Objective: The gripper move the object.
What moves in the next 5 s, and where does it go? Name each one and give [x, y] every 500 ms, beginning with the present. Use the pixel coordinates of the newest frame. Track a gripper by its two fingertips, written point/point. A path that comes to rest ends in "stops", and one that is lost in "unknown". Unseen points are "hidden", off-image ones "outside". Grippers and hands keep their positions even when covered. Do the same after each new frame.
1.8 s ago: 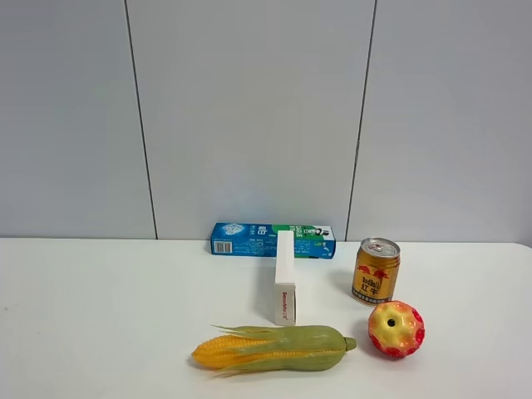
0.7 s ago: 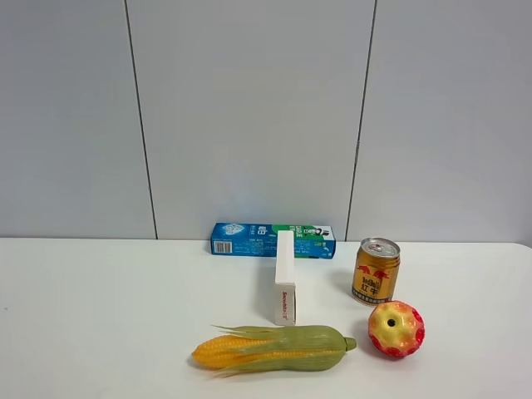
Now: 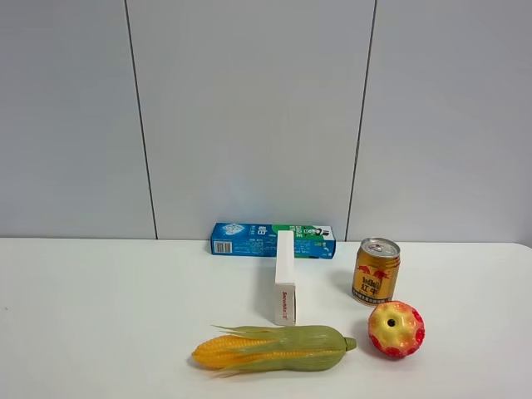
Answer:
multicolored ball: [396, 329] [396, 329] [396, 329] [396, 329] [396, 329] [396, 329] [396, 329] [399, 320] [409, 287] [419, 254] [332, 220]
black robot gripper: outside outside outside [451, 268]/[525, 263] [381, 307]/[446, 305] [378, 318]/[443, 317] [376, 330]/[440, 330] [378, 328]/[440, 329] [388, 293]/[446, 295] [399, 258]/[451, 262] [313, 226]/[359, 225]

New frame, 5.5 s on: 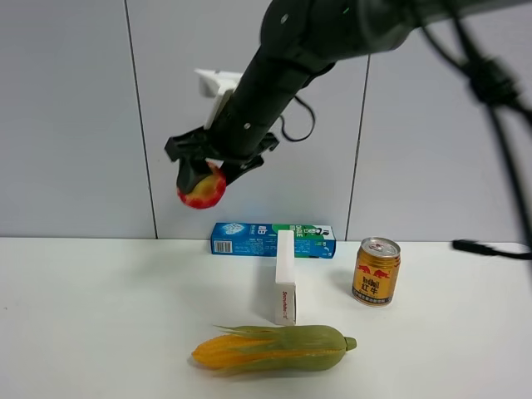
multicolored ball: [201, 185] [210, 225] [218, 265] [219, 273] [220, 276] [203, 267] [199, 265] [195, 266] stops
black robot gripper: [185, 193]/[223, 185] [194, 235]/[229, 222] [204, 277]/[236, 259] [203, 285]/[238, 265] [199, 276]/[239, 256] [200, 180]/[244, 164] outside outside outside outside outside

